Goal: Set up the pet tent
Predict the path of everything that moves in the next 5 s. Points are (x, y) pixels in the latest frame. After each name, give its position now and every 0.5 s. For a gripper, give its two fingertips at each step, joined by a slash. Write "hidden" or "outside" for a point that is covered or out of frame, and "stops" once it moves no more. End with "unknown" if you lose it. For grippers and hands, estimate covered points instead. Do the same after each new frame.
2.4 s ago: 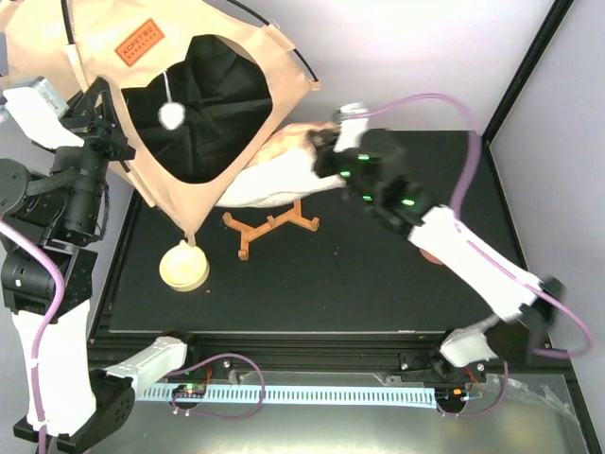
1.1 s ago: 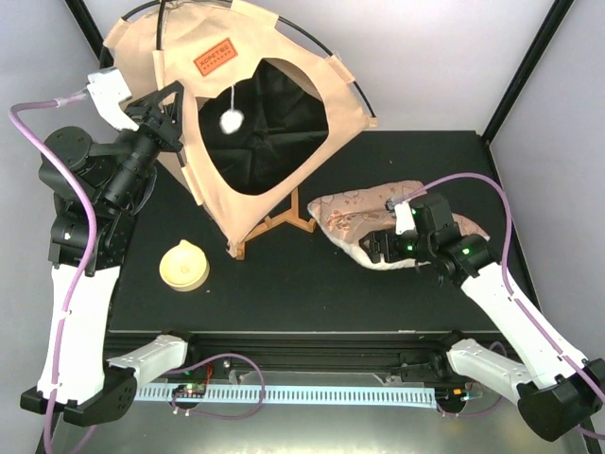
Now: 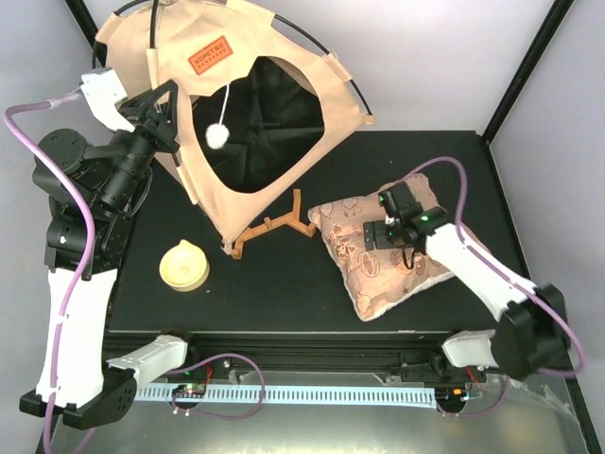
beige pet tent: (231, 112) (231, 113) (223, 117) (239, 126) (285, 149) (331, 173) stops
peach patterned cushion: (393, 244) (369, 237) (292, 231) (326, 233) (329, 260) (331, 286) (326, 315) (325, 323) (329, 317) (337, 281) (341, 254)
wooden bowl stand: (268, 224) (261, 225) (184, 202) stops
robot's left gripper: (169, 83)/(170, 83) (165, 87)/(167, 87) (163, 91)/(164, 91) (183, 97)/(185, 97) (248, 109)/(249, 109) (296, 144)/(305, 150) (248, 159)/(279, 169) (258, 270)/(284, 273) (294, 312)/(296, 312) (333, 281)/(334, 281) (339, 247)/(340, 247)
robot's right gripper: (367, 237)/(403, 234) (346, 249)/(354, 246) (270, 222)/(273, 221) (330, 231)/(333, 230) (338, 306)/(339, 305) (345, 289)/(346, 287) (334, 298)/(352, 271) (363, 312)/(388, 311) (367, 313)/(368, 313) (345, 276)/(346, 276) (343, 240)/(345, 239)

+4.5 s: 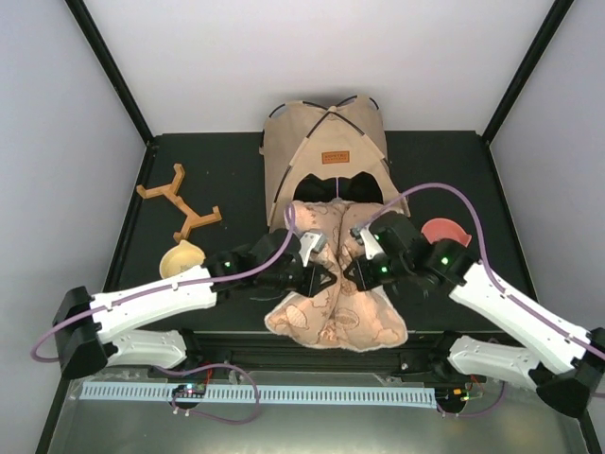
beige pet tent: (333, 174) (333, 172) (333, 171) (333, 173) (333, 174) (333, 174) (332, 173) (326, 169) (335, 159) (336, 161) (334, 165)
peach patterned cushion: (337, 278) (341, 252) (345, 248) (339, 249) (337, 250) (337, 251) (338, 247) (336, 220) (330, 199) (326, 200) (327, 203)
robot's left gripper: (334, 279)/(335, 279) (339, 246)/(340, 246) (322, 242)/(341, 243) (299, 229)/(328, 234) (262, 231)/(281, 232) (277, 276)/(299, 279) (304, 270)/(304, 271) (329, 229)/(330, 229) (307, 203)/(308, 203) (299, 193)/(317, 194) (271, 211)/(300, 214)
robot's right gripper: (345, 274)/(345, 274) (343, 239)/(345, 238) (341, 236)/(358, 232) (337, 239)/(368, 232) (339, 243)/(374, 238) (354, 264)/(384, 259) (362, 259)/(363, 259) (342, 214)/(343, 213) (353, 192)/(354, 192) (329, 185)/(349, 183) (345, 212)/(376, 205)

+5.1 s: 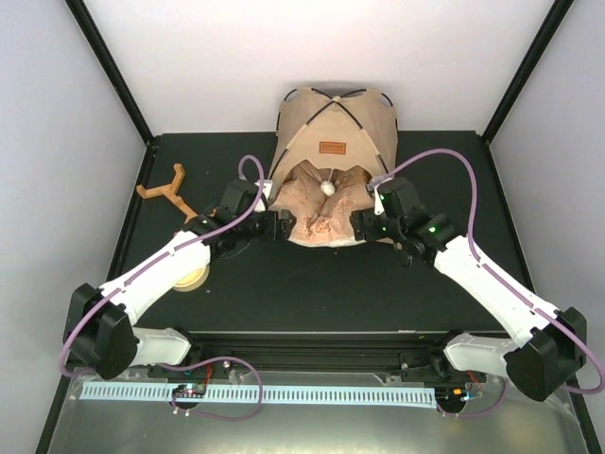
beige pet tent: (334, 166) (334, 166) (334, 166) (334, 165) (334, 165) (334, 166) (334, 165) (334, 163) (342, 153) stops
peach patterned cushion: (327, 203) (326, 202) (327, 195) (330, 188) (331, 192) (330, 194) (331, 193) (333, 188) (343, 178) stops
robot's left gripper: (265, 218)/(294, 221) (259, 220)/(287, 220) (300, 209)/(301, 209) (316, 184)/(317, 184) (304, 210)/(326, 215) (284, 195)/(314, 202) (304, 213)/(304, 213) (314, 203)/(314, 203) (335, 195)/(341, 196) (306, 176)/(331, 184) (262, 171)/(288, 177)
robot's right gripper: (351, 220)/(381, 212) (358, 227)/(388, 222) (356, 211)/(357, 210) (348, 191)/(349, 191) (339, 216)/(355, 213) (340, 215)/(369, 208) (356, 215)/(356, 215) (359, 205)/(359, 205) (349, 207)/(349, 207) (337, 203)/(337, 203) (304, 195)/(304, 195)

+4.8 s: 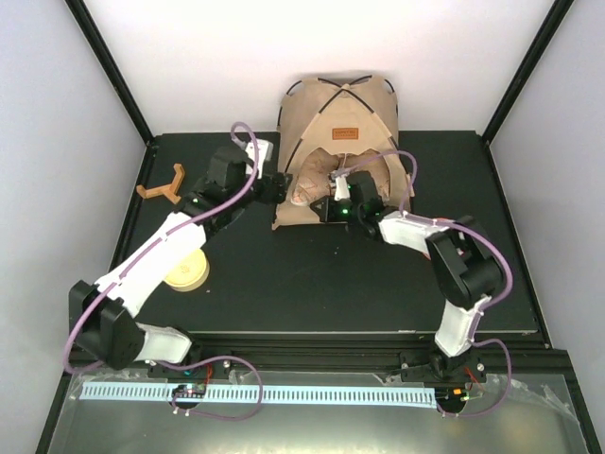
wooden bowl stand: (180, 202) (180, 202) (180, 202) (180, 202) (180, 202) (180, 202) (184, 200) (212, 193) (252, 255) (288, 271) (293, 273)
robot's left gripper: (262, 171)/(292, 178) (278, 174)/(300, 180) (247, 177)/(276, 183) (211, 234)/(243, 229) (205, 230)/(233, 222) (205, 210)/(228, 203) (218, 212)/(222, 211) (246, 210)/(251, 209) (280, 267)/(285, 265) (322, 261)/(354, 244) (209, 249)/(243, 236)
robot's right gripper: (312, 205)/(312, 205) (301, 180)/(301, 180) (302, 168)/(314, 171) (321, 208)/(338, 207) (345, 235)/(366, 229) (356, 244)/(376, 235) (357, 245)/(378, 236) (357, 246)/(378, 237) (358, 247)/(379, 238) (371, 248)/(402, 241) (402, 244)/(433, 254)

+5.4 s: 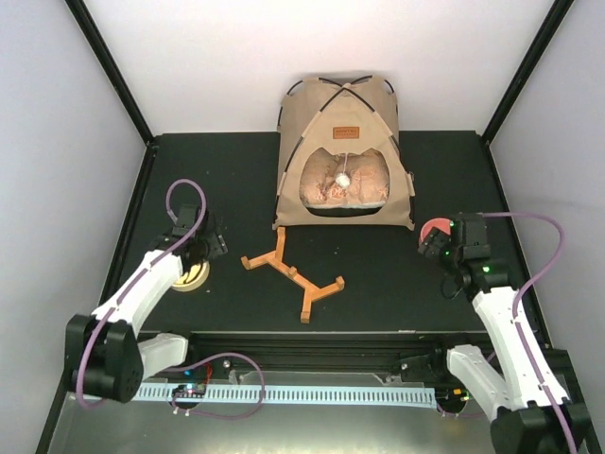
yellow bowl: (184, 267) (199, 250) (221, 237) (269, 241) (269, 254) (270, 253) (267, 249) (260, 249) stops
pink bowl: (443, 240) (443, 240) (443, 240) (443, 240) (443, 240) (443, 240) (443, 240) (443, 240) (438, 240) (387, 254) (338, 268)
robot's left gripper: (194, 253)/(219, 243) (208, 255)/(209, 255) (246, 222)/(249, 221) (292, 238)/(294, 238) (291, 253)/(293, 253) (292, 251)/(294, 252) (287, 246)/(289, 246) (281, 246)/(283, 246) (279, 249)/(281, 249) (276, 248)/(292, 250) (237, 210)/(267, 208)
robot's right gripper: (426, 238)/(451, 254) (438, 238)/(458, 255) (438, 242)/(457, 259) (438, 246)/(456, 264) (437, 248)/(455, 267) (436, 250)/(454, 269) (442, 244)/(460, 263) (450, 243)/(465, 258) (455, 251)/(456, 252) (441, 246)/(443, 248) (358, 262)/(360, 262)

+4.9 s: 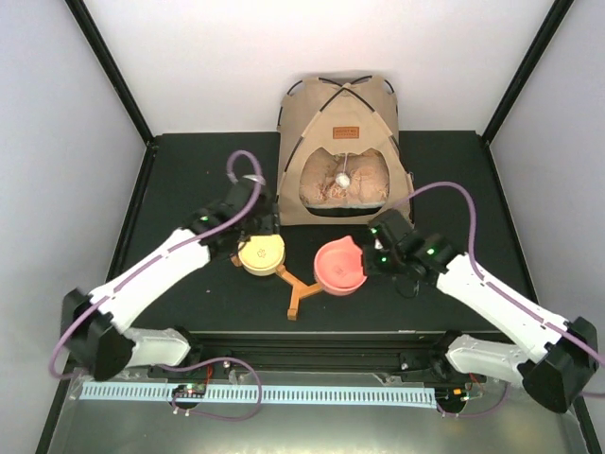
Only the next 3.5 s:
pink bowl: (340, 267) (318, 275) (300, 281) stops
robot's left gripper: (248, 215)/(276, 214) (202, 216)/(239, 213) (203, 218)/(240, 217) (203, 218)/(240, 216) (201, 217)/(239, 218) (198, 215)/(236, 218) (175, 222)/(211, 214) (182, 215)/(218, 214)
robot's right gripper: (365, 260)/(367, 260) (330, 278)/(332, 278) (321, 268)/(323, 267) (316, 268)/(327, 264) (346, 227)/(382, 224) (405, 199)/(445, 206) (434, 203)/(472, 213) (420, 207)/(455, 211)

